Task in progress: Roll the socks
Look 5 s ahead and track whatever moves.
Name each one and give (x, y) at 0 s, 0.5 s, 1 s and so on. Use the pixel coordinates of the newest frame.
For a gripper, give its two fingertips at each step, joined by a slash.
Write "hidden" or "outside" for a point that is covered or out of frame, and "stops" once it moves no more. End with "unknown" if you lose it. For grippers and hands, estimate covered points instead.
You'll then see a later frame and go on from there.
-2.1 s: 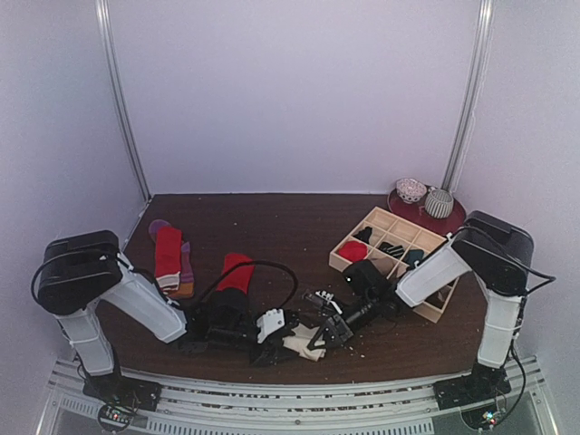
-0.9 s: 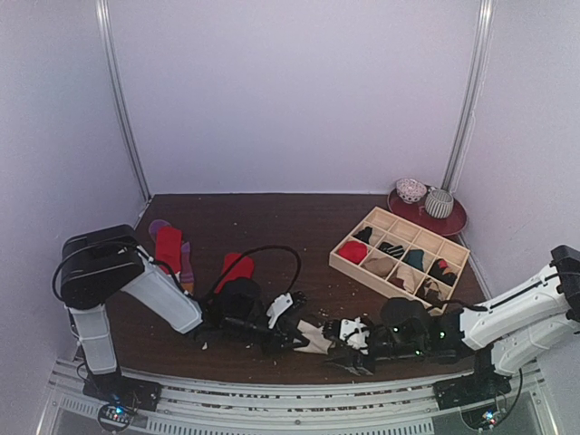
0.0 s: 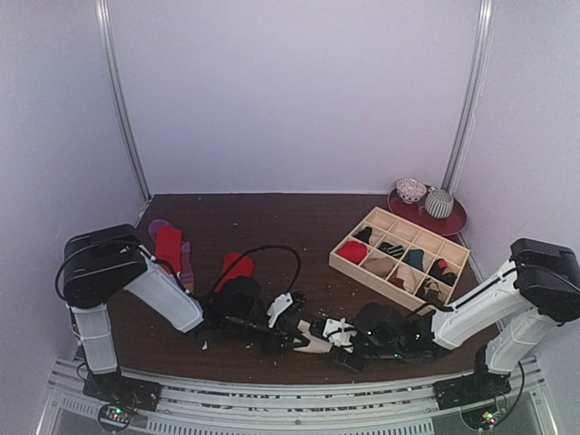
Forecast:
cream sock: (313, 339) (301, 340) (292, 344) (290, 346) (294, 344) (294, 344) (291, 347) (287, 350) (281, 351) stops
robot's left gripper: (305, 345)/(305, 346) (296, 336)/(299, 342) (284, 327)/(289, 348) (284, 350)/(284, 351) (287, 351)/(287, 353) (287, 351)/(287, 353) (286, 351)/(287, 353) (279, 339)/(283, 352) (277, 327)/(281, 344) (276, 350)/(277, 353) (279, 351)/(280, 355)
robot's right gripper: (320, 355)/(326, 338) (310, 350)/(314, 344) (302, 353)/(304, 349) (299, 353)/(301, 351) (316, 340)/(323, 322) (305, 356)/(311, 331) (302, 353)/(305, 341) (299, 354)/(300, 350) (290, 354)/(291, 351) (290, 353)/(292, 350) (302, 342)/(307, 326)

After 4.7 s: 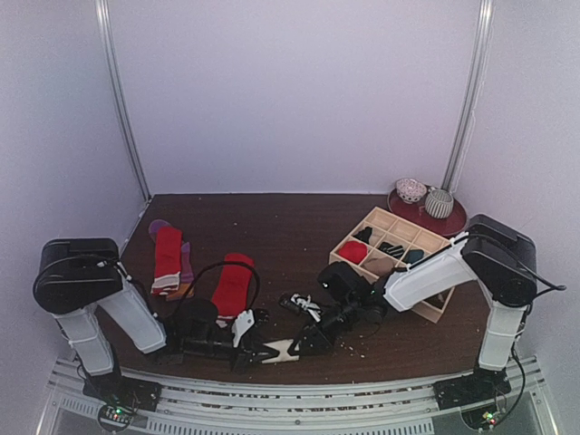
robot's left gripper: (277, 350)/(278, 353) (280, 352)/(281, 355) (281, 353)/(282, 356) (282, 354)/(283, 357) (282, 355)/(283, 358) (272, 332)/(277, 346) (272, 339)/(277, 359) (279, 352)/(279, 353) stops
robot's right gripper: (291, 353)/(293, 348) (303, 352)/(305, 329) (296, 363)/(296, 338) (294, 357)/(294, 331) (289, 361)/(289, 344) (289, 356)/(290, 347) (288, 356)/(290, 347) (287, 358)/(291, 344) (294, 345)/(302, 318) (291, 362)/(294, 338) (287, 360)/(289, 341)

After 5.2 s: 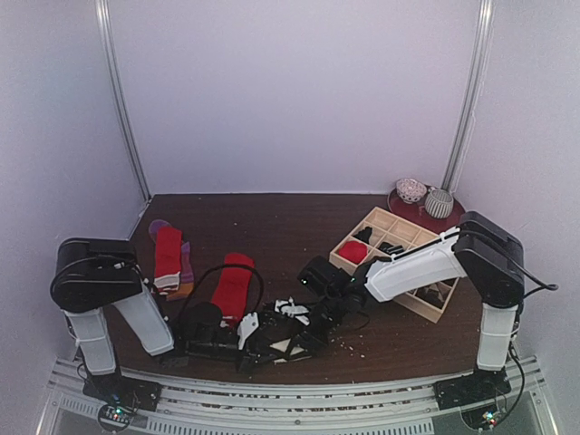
cream sock: (289, 351) (296, 338) (322, 284) (367, 224) (400, 217) (405, 220) (406, 224) (405, 227) hidden hidden hidden
robot's left gripper: (283, 353)/(284, 355) (270, 344)/(275, 358) (245, 294)/(265, 323) (236, 267)/(264, 292) (237, 262)/(266, 286) (241, 262)/(270, 286) (240, 261)/(269, 287) (240, 265)/(268, 291) (238, 267)/(265, 294) (236, 265)/(263, 292) (233, 262)/(261, 289)
robot's right gripper: (286, 358)/(287, 346) (286, 354)/(288, 347) (306, 282)/(311, 277) (358, 226)/(365, 223) (396, 220)/(402, 218) (402, 217)/(408, 215) (403, 222)/(410, 221) (404, 225)/(410, 225) (403, 229)/(409, 230) (403, 232)/(409, 232) (398, 227)/(415, 229)

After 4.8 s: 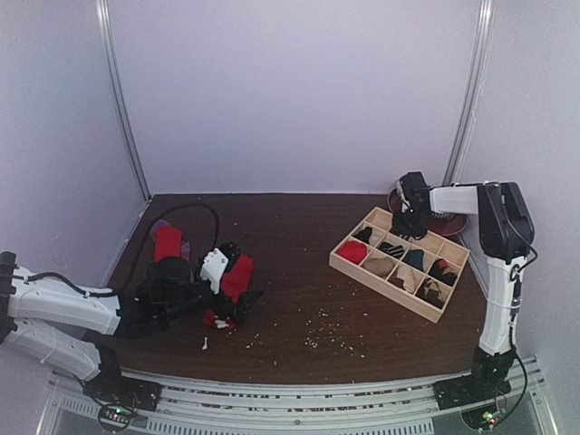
red sock: (230, 291) (230, 291) (230, 291) (230, 291) (230, 291) (230, 291) (230, 291) (230, 291) (230, 291) (234, 290) (263, 296)
robot's left gripper: (234, 263)/(262, 290) (232, 262)/(260, 289) (232, 262)/(260, 289) (230, 264)/(258, 291) (214, 250)/(247, 271) (182, 243)/(218, 255) (166, 243)/(204, 252) (159, 243)/(197, 250) (160, 248)/(198, 256) (159, 250)/(197, 257) (158, 254)/(195, 261)
robot's right gripper: (397, 229)/(411, 231) (400, 225)/(417, 227) (405, 216)/(413, 217) (405, 230)/(409, 231) (396, 201)/(412, 204) (302, 245)/(333, 223) (274, 233)/(310, 213) (267, 221)/(305, 208) (223, 312)/(241, 295) (216, 317)/(226, 305) (255, 325)/(267, 314)

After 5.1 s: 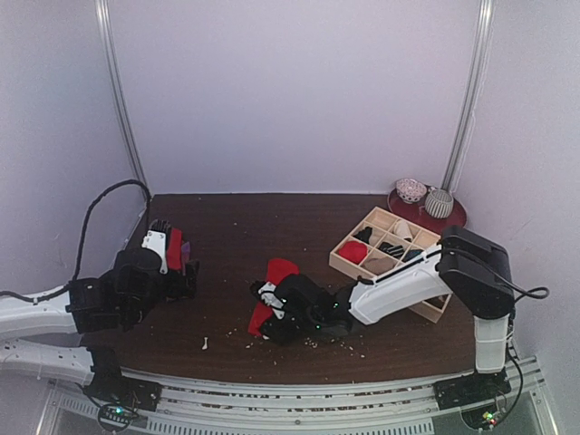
red sock: (274, 298) (281, 301) (283, 302) (283, 302) (285, 307) (290, 315) (292, 316) (294, 316) (289, 316) (282, 316) (282, 315)
robot's left gripper: (159, 255)/(197, 262) (185, 258)/(219, 271) (200, 263)/(233, 281) (199, 263)/(231, 281) (218, 284)/(240, 307) (259, 316)/(268, 348) (281, 335)/(284, 359) (285, 344)/(287, 352) (285, 347)/(285, 347) (282, 350)/(282, 350) (281, 352)/(281, 352)
robot's right gripper: (261, 328)/(274, 316) (286, 317)/(299, 290) (290, 341)/(293, 316) (285, 342)/(287, 323) (284, 342)/(284, 339) (289, 349)/(290, 349) (291, 348)/(292, 347) (292, 347)/(294, 347) (303, 337)/(306, 336) (292, 354)/(292, 342) (292, 347)/(293, 337)

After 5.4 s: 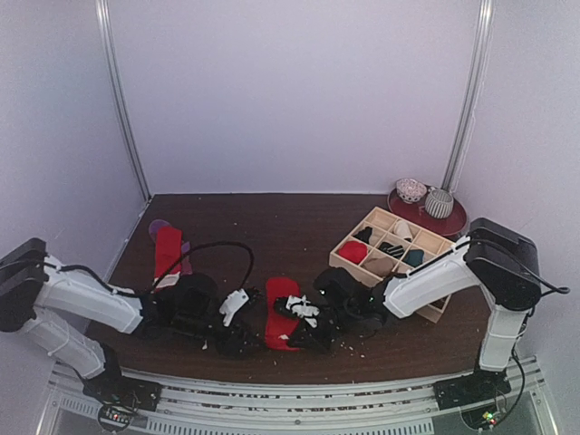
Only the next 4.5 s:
red sock: (283, 314) (294, 316) (299, 318) (301, 318) (294, 317) (288, 319) (286, 324) (289, 325) (297, 326) (307, 325)
robot's left gripper: (256, 332)/(265, 345) (262, 331)/(268, 352) (280, 333)/(284, 354) (293, 349)/(293, 349) (284, 345)/(284, 345) (287, 354)/(287, 354) (284, 357)/(285, 357) (271, 342)/(274, 350) (273, 333)/(276, 350) (284, 339)/(287, 358)
robot's right gripper: (290, 341)/(290, 340) (293, 344)/(294, 344) (297, 348)/(298, 348) (299, 349)/(300, 349) (312, 329)/(315, 324) (304, 352)/(305, 335) (297, 354)/(297, 340) (297, 355)/(297, 352) (302, 351)/(303, 351) (310, 351)/(311, 351)

